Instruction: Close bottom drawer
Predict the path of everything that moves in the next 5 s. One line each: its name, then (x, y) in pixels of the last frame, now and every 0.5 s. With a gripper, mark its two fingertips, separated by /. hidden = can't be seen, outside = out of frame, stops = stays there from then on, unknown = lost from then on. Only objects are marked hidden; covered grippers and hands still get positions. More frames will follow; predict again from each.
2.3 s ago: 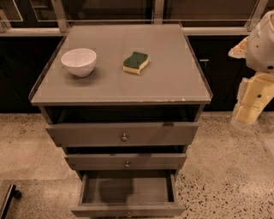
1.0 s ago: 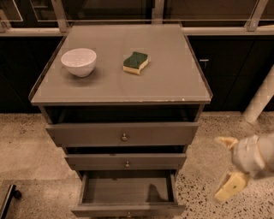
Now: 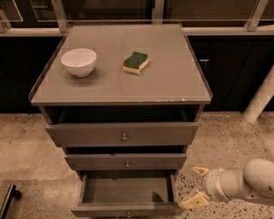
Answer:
robot gripper with yellow fingers: (192, 169)/(180, 205) (185, 180)/(182, 193) (183, 184)/(183, 189) (182, 183)/(182, 187) (180, 180)/(180, 184) (179, 184)/(179, 188) (179, 191)/(179, 194) (178, 193)/(179, 196) (177, 199)/(177, 202) (173, 204)/(174, 208) (170, 210)/(171, 213)

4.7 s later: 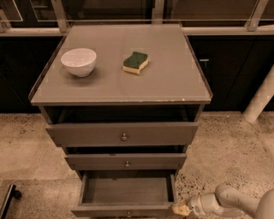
gray wooden drawer: (128, 194) (128, 194) (128, 193) (128, 190) (128, 187) (128, 181) (128, 176) (128, 175) (128, 171) (128, 169) (128, 168)
robot gripper with yellow fingers: (172, 206)/(173, 210) (170, 211)/(170, 214) (168, 213)/(169, 216) (167, 211)/(168, 214) (167, 204)/(168, 207) (167, 195)/(168, 199) (166, 190)/(167, 193) (165, 189)/(166, 192) (164, 185)/(164, 188) (165, 182)/(165, 185) (164, 180)/(165, 183)

